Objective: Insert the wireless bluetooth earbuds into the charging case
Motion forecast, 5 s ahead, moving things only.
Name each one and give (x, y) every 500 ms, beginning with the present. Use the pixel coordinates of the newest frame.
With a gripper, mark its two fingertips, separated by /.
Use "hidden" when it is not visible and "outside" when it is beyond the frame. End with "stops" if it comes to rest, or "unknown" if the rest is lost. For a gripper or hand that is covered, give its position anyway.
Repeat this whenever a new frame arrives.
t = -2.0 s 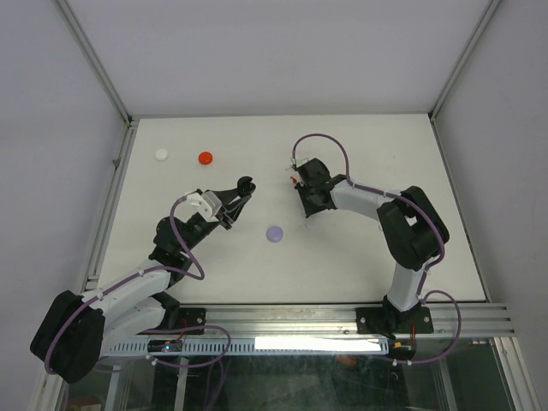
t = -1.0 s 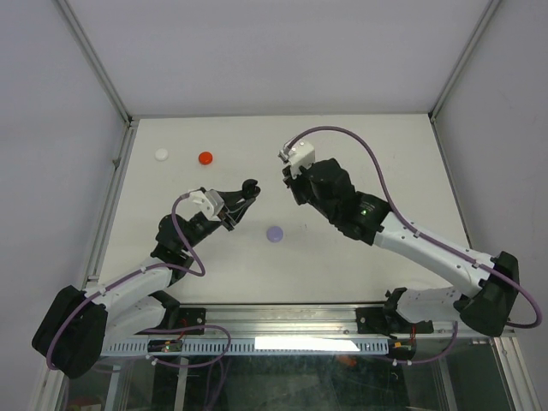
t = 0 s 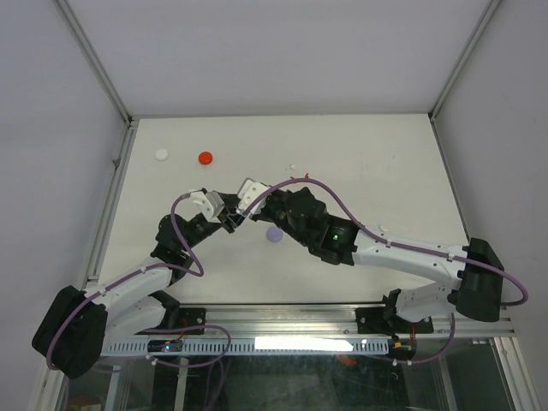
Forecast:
robot's right gripper: (250, 188)/(253, 184) (251, 188)/(253, 184) (250, 191)/(252, 187) (252, 192)/(254, 188) (253, 193)/(255, 189) (252, 197)/(254, 194) (249, 200)/(254, 193) (252, 201)/(261, 188) (263, 190)/(275, 176) (258, 197)/(269, 182) (255, 196)/(266, 181)

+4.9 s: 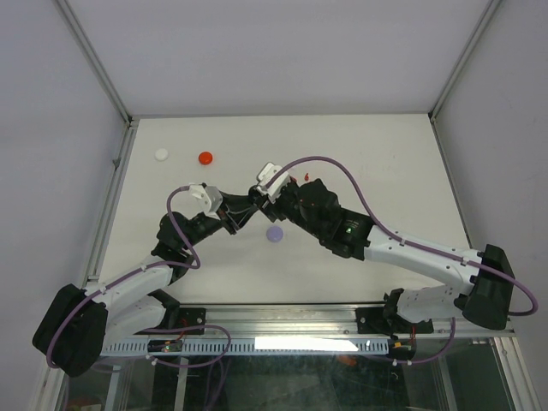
black charging case: (256, 193) (259, 196) (264, 205) (265, 205) (268, 207) (264, 215) (256, 224) (258, 230) stops
robot's left gripper: (257, 198)/(261, 203) (259, 200)/(262, 205) (264, 208)/(266, 214) (265, 207)/(267, 214) (266, 208)/(268, 214) (267, 202)/(270, 206) (256, 227)/(259, 227) (255, 239)/(259, 237) (255, 239)/(265, 234) (226, 224)/(242, 218) (192, 181)/(212, 175)
robot's right gripper: (255, 197)/(267, 182) (262, 193)/(276, 173) (262, 209)/(271, 184) (260, 225)/(263, 202) (268, 219)/(273, 194) (295, 204)/(315, 185) (310, 203)/(334, 190) (312, 203)/(337, 190) stops

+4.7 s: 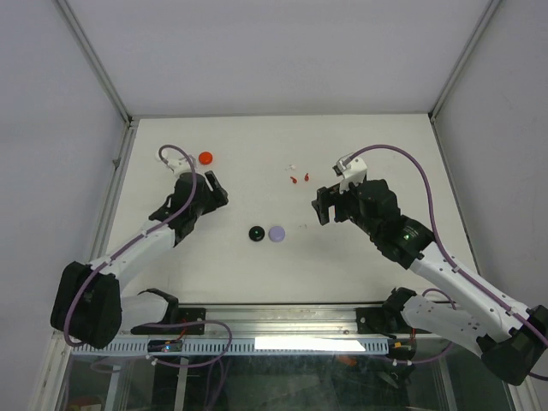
red charging case: (205, 158) hidden hidden hidden hidden (237, 183) (261, 190) (275, 198) (278, 200) (279, 202) (283, 198)
robot's left gripper: (208, 200)/(225, 193) (189, 174)/(209, 168) (194, 161)/(213, 158) (197, 160)/(210, 159) (207, 172)/(218, 175) (234, 182)/(242, 192) (261, 185)/(265, 200) (277, 191)/(278, 207) (280, 193)/(281, 209) (281, 194)/(281, 210) (274, 187)/(278, 212)
robot's right gripper: (313, 201)/(338, 189) (314, 201)/(339, 189) (314, 201)/(339, 189) (314, 202)/(340, 190) (312, 205)/(337, 192) (303, 214)/(326, 202) (289, 212)/(308, 200) (276, 205)/(291, 193) (275, 206)/(283, 199) (278, 201)/(280, 199) (282, 197)/(284, 195)

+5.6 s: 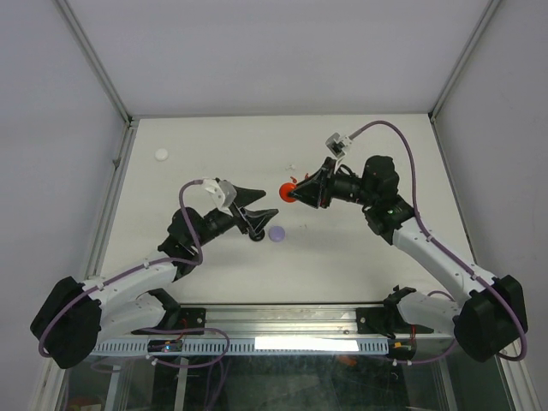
red charging case: (288, 193) (287, 191) (286, 191) (285, 194) (286, 201) (288, 210) (289, 212) (287, 212) (286, 212) (286, 213) (286, 217)
robot's left gripper: (266, 193)/(278, 209) (275, 192)/(280, 203) (281, 192)/(283, 200) (284, 195)/(285, 199) (283, 202)/(284, 206) (286, 210)/(287, 215) (287, 212)/(288, 217) (289, 210)/(290, 219) (289, 212)/(290, 215) (289, 215)/(289, 220) (288, 222)/(289, 228)
robot's right gripper: (288, 192)/(290, 189) (288, 190)/(289, 187) (285, 191)/(286, 187) (283, 194)/(284, 190) (284, 203)/(287, 188) (285, 209)/(286, 196) (285, 208)/(285, 205) (283, 207)/(283, 204) (283, 205)/(283, 202) (284, 208)/(285, 200) (285, 206)/(288, 195)

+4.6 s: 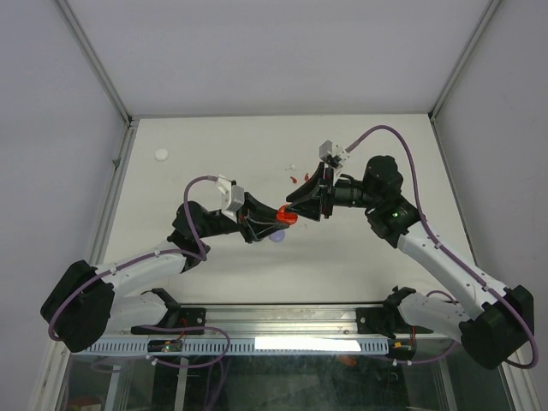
red charging case: (287, 215) (286, 217) (264, 196) (248, 182) stops
red earbud: (294, 180) (294, 180) (294, 180) hidden hidden hidden hidden hidden hidden hidden (301, 213)
robot's left gripper: (289, 218)/(289, 224) (286, 219)/(287, 225) (262, 192)/(265, 196) (248, 187)/(252, 190) stops
robot's right gripper: (284, 206)/(286, 198) (285, 205)/(290, 193) (291, 183)/(304, 176) (292, 183)/(303, 179) (290, 181)/(297, 179) (292, 179)/(295, 178) (294, 209)/(297, 208) (299, 218)/(307, 213) (308, 213)/(317, 209) (309, 214)/(318, 211) (298, 205)/(307, 203)

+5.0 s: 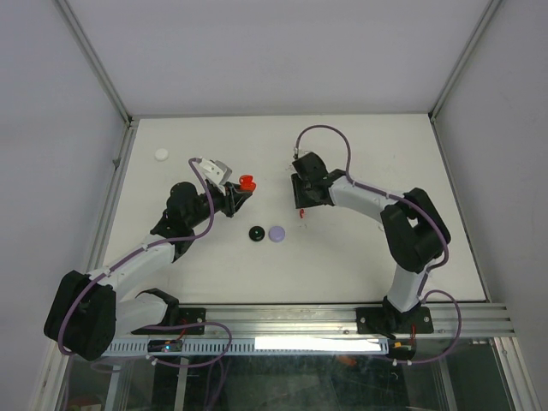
red earbud: (301, 213) (301, 214) (299, 215) hidden (276, 182) (264, 183) (254, 185) (252, 188) stops
robot's right gripper: (298, 204)/(307, 203) (299, 212)/(305, 211) (300, 211)/(302, 210) (294, 188)/(297, 187) (282, 173)/(284, 172) (261, 179)/(263, 177) (253, 181)/(255, 178) (251, 186)/(253, 183) (252, 188)/(253, 186) (252, 191)/(257, 184) (268, 180)/(280, 170)

